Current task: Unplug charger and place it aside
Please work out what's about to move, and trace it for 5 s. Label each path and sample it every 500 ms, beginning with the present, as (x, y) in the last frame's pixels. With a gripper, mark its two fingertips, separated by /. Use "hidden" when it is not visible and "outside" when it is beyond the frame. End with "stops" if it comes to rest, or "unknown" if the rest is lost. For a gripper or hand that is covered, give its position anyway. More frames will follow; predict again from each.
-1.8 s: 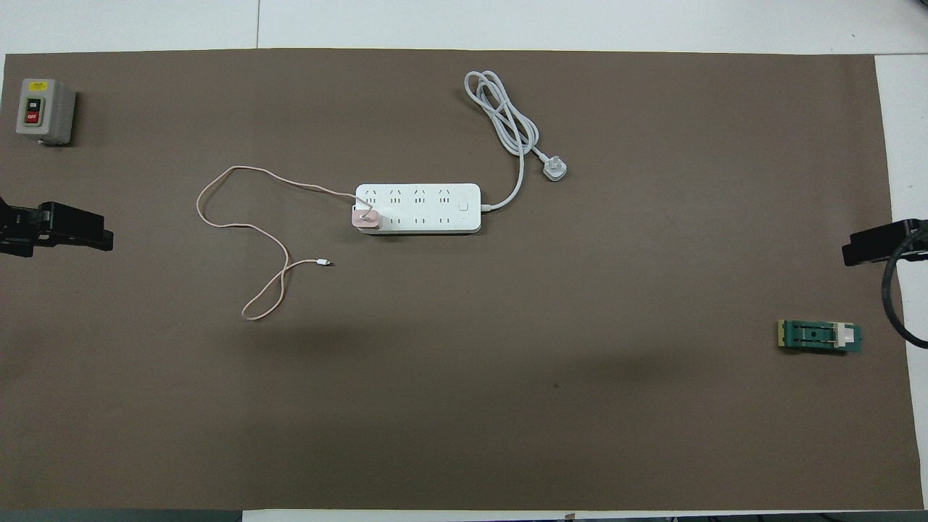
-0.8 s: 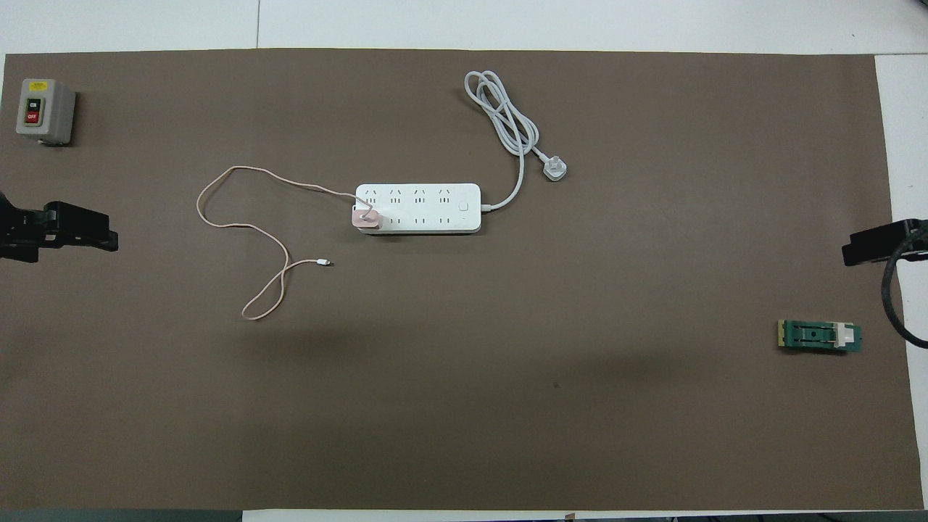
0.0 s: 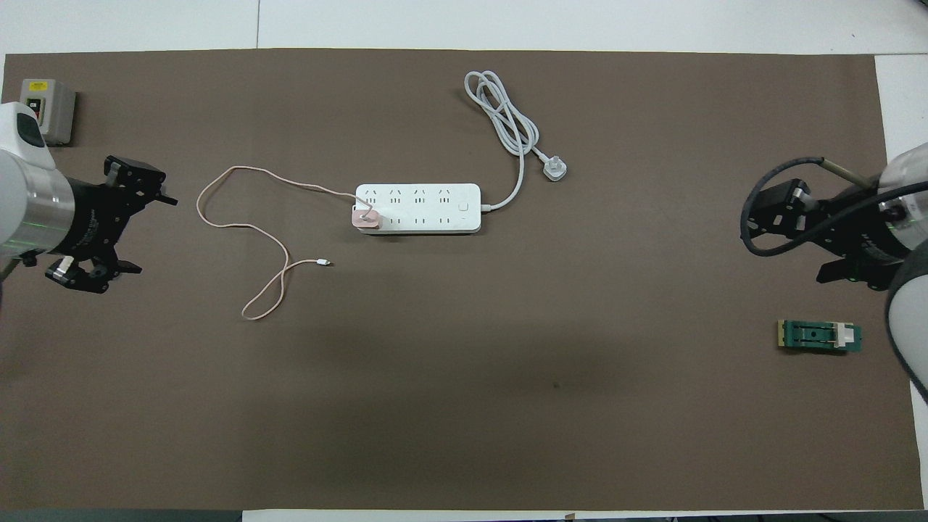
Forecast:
robot's left gripper: (167, 202)/(135, 264) (241, 197)/(233, 257) (284, 192)/(286, 247) (326, 202)/(328, 252) (347, 202)/(350, 253) (363, 195)/(368, 247) (370, 200)/(374, 247) (367, 207)/(370, 254) (363, 193)/(367, 240) (365, 197)/(368, 241) (366, 204)/(368, 238)
robot's right gripper: (818, 271)/(747, 232) (682, 257)/(640, 201) (580, 241)/(564, 181) (506, 230)/(506, 175) (492, 228)/(496, 177) (483, 233)/(479, 183) (479, 224)/(474, 175) (474, 224)/(468, 175) (466, 229)/(458, 181) stops

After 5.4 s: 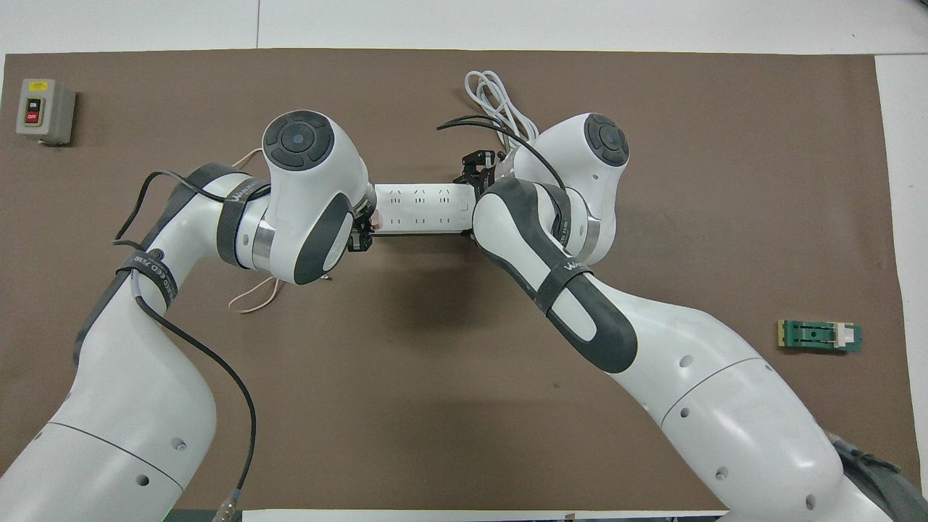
pink charger with cable: (365, 219) (365, 219) (365, 219) (364, 219) (359, 217) (341, 215) (293, 222) (216, 245) (157, 264) (114, 283) (166, 301)
robot's left gripper: (367, 212)/(367, 228) (367, 212)/(367, 228) (367, 212)/(367, 228) (366, 211)/(366, 228) (358, 210)/(358, 228) (343, 207)/(339, 224) (304, 216)/(293, 232) (239, 241)/(221, 251) (150, 262)/(130, 268) (121, 276)/(104, 282) (175, 293)/(161, 298)
robot's right gripper: (466, 230)/(459, 184) (466, 230)/(459, 184) (466, 230)/(459, 184) (466, 230)/(459, 184) (466, 230)/(460, 184) (466, 230)/(460, 184) (460, 230)/(452, 182) (470, 215)/(463, 164) (493, 209)/(483, 154) (551, 193)/(534, 133) (638, 186)/(600, 132)

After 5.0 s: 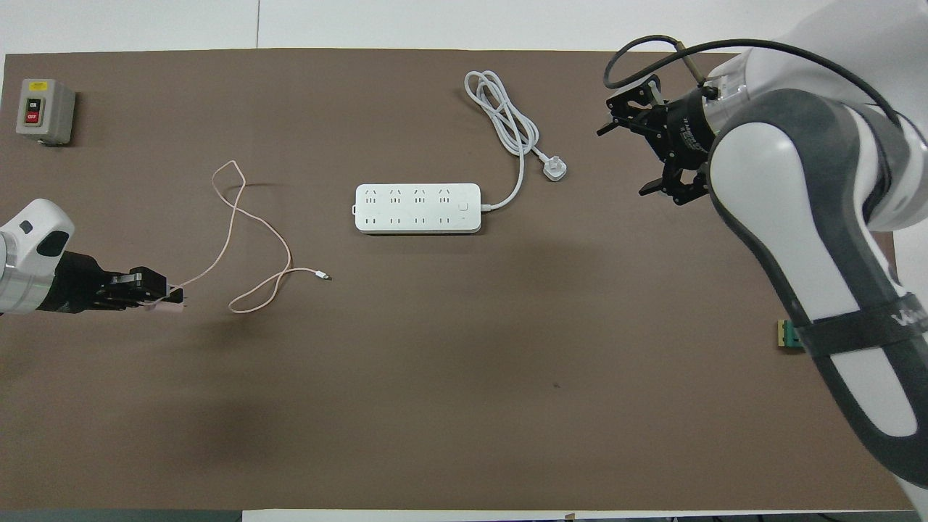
pink charger with cable: (167, 302) (194, 322) (197, 332) (199, 341) (193, 347) stops
robot's left gripper: (175, 294)/(162, 299) (203, 319)/(192, 320) (200, 336)/(190, 336) (204, 337)/(182, 338) (186, 319)/(156, 321) (131, 275)/(85, 283) (97, 244)/(38, 264) (66, 231)/outside (48, 222)/outside (32, 229)/outside (56, 243)/outside
robot's right gripper: (639, 186)/(602, 132) (743, 174)/(683, 150) (840, 187)/(767, 189) (905, 236)/(825, 245) outside/(845, 255) outside/(848, 245) outside/(848, 245) outside/(848, 245) outside/(848, 245) outside/(847, 246) (924, 236)/(839, 246)

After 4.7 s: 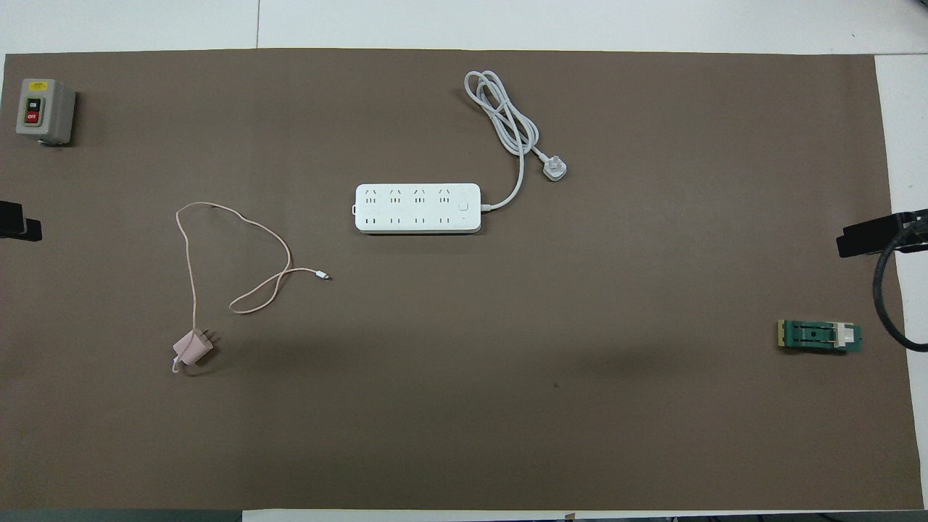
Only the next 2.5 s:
robot's left gripper: (30, 232)/outside (63, 243)/outside (75, 244)/outside stops

